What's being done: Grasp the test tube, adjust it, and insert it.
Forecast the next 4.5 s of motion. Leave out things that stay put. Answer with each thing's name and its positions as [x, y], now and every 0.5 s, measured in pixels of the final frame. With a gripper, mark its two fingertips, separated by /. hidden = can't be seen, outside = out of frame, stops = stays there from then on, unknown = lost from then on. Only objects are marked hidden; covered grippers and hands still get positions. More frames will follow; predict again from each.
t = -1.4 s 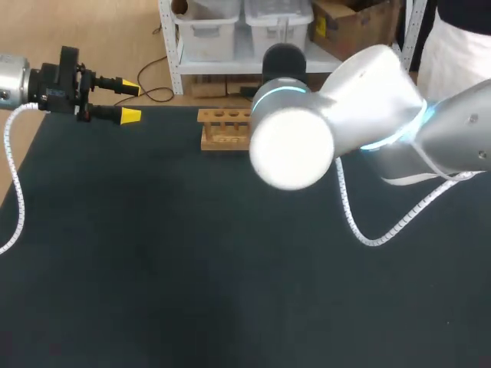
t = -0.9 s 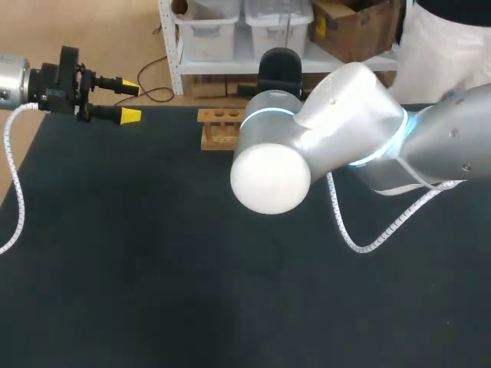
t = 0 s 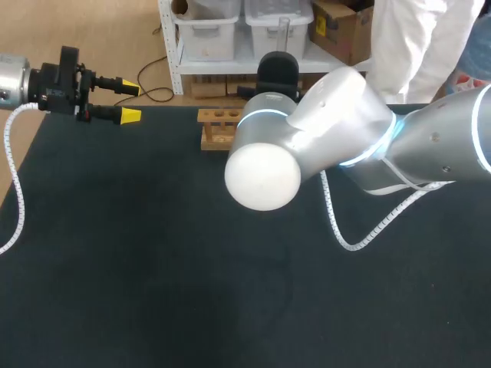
clear test tube: [279, 64] [279, 64] [282, 66] [280, 70] [277, 80] [276, 87] [273, 94] [270, 99] [271, 100] [275, 101]
robot's right gripper: [275, 76]/[285, 77] [276, 76]/[285, 77] [279, 77]/[289, 78] [277, 80]/[287, 81] [274, 90]/[283, 91] [273, 99]/[282, 100] [269, 104]/[285, 106] [269, 101]/[295, 105] [273, 101]/[297, 106] [261, 96]/[301, 104]

